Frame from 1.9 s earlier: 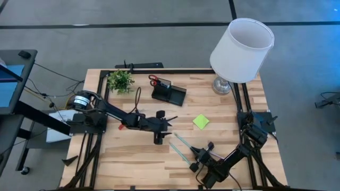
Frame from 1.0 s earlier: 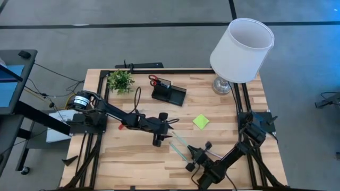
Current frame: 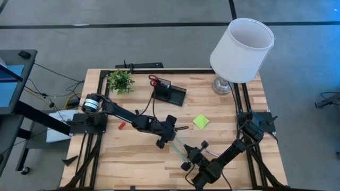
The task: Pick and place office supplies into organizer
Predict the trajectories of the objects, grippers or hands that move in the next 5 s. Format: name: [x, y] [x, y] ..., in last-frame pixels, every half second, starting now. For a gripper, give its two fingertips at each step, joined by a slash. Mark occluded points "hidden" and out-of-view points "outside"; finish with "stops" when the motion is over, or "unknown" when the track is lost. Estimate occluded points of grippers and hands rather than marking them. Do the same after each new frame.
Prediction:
light blue pen: [181, 141] [181, 141] [181, 141] [180, 141] [180, 141] [177, 125] [174, 109] hidden hidden hidden hidden
robot's left gripper: [177, 132]/[175, 137] [178, 138]/[177, 141] [181, 137]/[177, 143] [184, 140]/[180, 146] [183, 138]/[182, 141] [181, 132]/[181, 132] [165, 97]/[165, 97] [146, 72]/[145, 72] [149, 77]/[149, 77] [155, 80]/[155, 80] [156, 81]/[156, 81]
robot's right gripper: [184, 145]/[184, 145] [184, 145]/[184, 145] [184, 145]/[184, 145] [184, 145]/[184, 145] [184, 145]/[184, 145] [184, 149]/[185, 148] [191, 154]/[191, 154] [191, 154]/[191, 154] [188, 149]/[188, 149] stops

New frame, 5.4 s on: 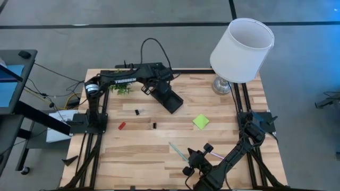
robot's left gripper: [156, 80]/[156, 80] [158, 80]/[157, 81] [160, 79]/[158, 82] [147, 81]/[146, 85] [154, 102]/[154, 107] [156, 137]/[155, 142] [156, 139]/[154, 144] [155, 139]/[154, 144] [155, 142]/[153, 147] [154, 140]/[153, 145] [155, 138]/[153, 144]
robot's right gripper: [188, 148]/[188, 148] [189, 148]/[189, 148] [189, 148]/[189, 148] [192, 150]/[192, 150] [190, 151]/[190, 151] [195, 157]/[195, 157] [194, 159]/[194, 159] [186, 151]/[187, 150] [188, 158]/[189, 157] [225, 134]/[226, 132] [205, 115]/[205, 115]

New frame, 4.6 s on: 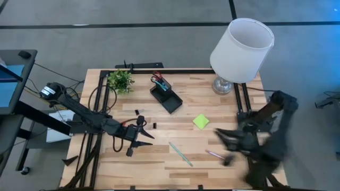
robot's right gripper: [213, 129]/[214, 128] [207, 115]/[207, 115] [203, 112]/[203, 112] [198, 109]/[198, 109] [168, 117]/[169, 117] [182, 133]/[182, 133] [188, 137]/[187, 136] [168, 144]/[168, 143] [180, 144]/[181, 144] [185, 154]/[186, 151] [180, 161]/[181, 157]

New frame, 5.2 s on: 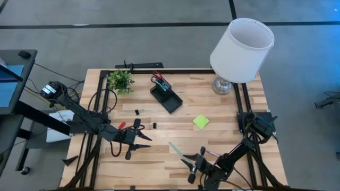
mint green pen: [181, 154] [180, 153] [179, 152] [177, 146] [179, 140] [182, 134] [183, 132] stops
robot's right gripper: [181, 159]/[183, 156] [180, 159]/[181, 156] [177, 155]/[178, 152] [178, 152]/[179, 149] [186, 141]/[188, 139] [201, 126]/[203, 123] [201, 127]/[202, 124] [186, 125]/[187, 122] [180, 132]/[181, 130] stops

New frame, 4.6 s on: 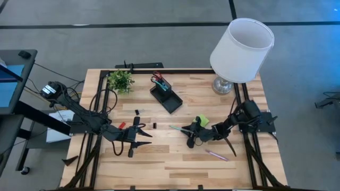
robot's left gripper: [152, 137]/[152, 143] [152, 137]/[152, 143] [152, 137]/[151, 143] [152, 137]/[151, 143] [152, 137]/[151, 143] [152, 137]/[151, 143] [152, 137]/[151, 143] [152, 137]/[151, 143] [152, 137]/[151, 143] [152, 134]/[151, 139] [154, 122]/[155, 127]
robot's right gripper: [182, 131]/[183, 128] [182, 131]/[183, 128] [182, 130]/[183, 128] [182, 131]/[183, 128] [190, 132]/[191, 129] [189, 134]/[191, 131] [187, 133]/[188, 130] [187, 132]/[188, 130] [186, 131]/[186, 131] stops

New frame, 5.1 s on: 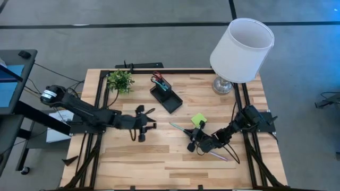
mint green pen: [182, 129] [180, 127] [179, 127] [178, 127] hidden hidden hidden [174, 112] [160, 98] [152, 89] hidden
robot's left gripper: [156, 122]/[157, 127] [170, 126]/[169, 131] [178, 125]/[175, 131] [182, 123]/[180, 129] [180, 126]/[179, 128] [180, 127]/[180, 128] [178, 127]/[178, 127] [172, 114]/[172, 114] [141, 91]/[141, 91] [141, 85]/[141, 85] [152, 76]/[152, 76]
robot's right gripper: [184, 130]/[184, 129] [182, 128]/[182, 127] [181, 128]/[182, 128] [181, 129]/[181, 128] [180, 128]/[180, 128] [180, 130]/[180, 129] [183, 135]/[184, 132] [194, 141]/[196, 138] [191, 136]/[193, 133] [187, 134]/[188, 131] [187, 135]/[188, 132]

